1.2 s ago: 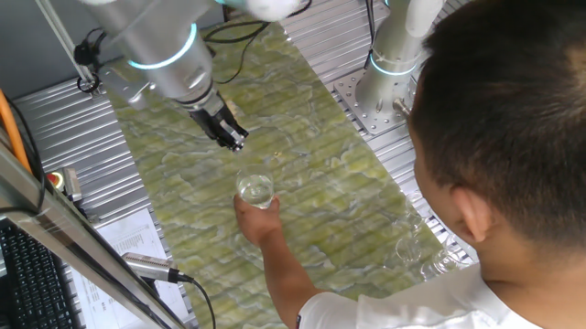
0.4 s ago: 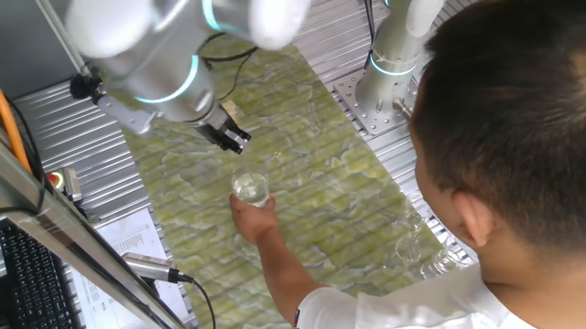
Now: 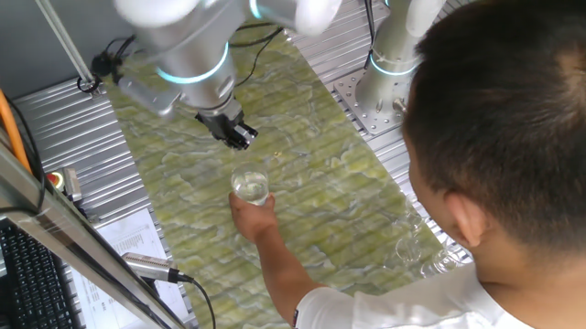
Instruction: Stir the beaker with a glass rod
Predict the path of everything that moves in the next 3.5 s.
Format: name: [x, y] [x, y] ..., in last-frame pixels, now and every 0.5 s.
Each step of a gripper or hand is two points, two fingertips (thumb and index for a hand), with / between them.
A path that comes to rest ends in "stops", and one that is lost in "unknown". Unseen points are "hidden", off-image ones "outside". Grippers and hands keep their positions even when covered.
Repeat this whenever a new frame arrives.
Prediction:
hand on the right: [271, 196]/[232, 192] [270, 192]/[231, 188] [271, 192]/[231, 188] [275, 193]/[231, 189] [242, 179]/[228, 169] [242, 178]/[228, 169] [240, 180]/[228, 171] [239, 182]/[226, 177]
gripper: [236, 145]/[234, 143] [236, 145]/[234, 143] [236, 143]/[234, 142] [238, 145]/[231, 141] [239, 144]/[232, 140] [235, 142]/[234, 142] [234, 142]/[234, 142] [226, 138]/[226, 138]

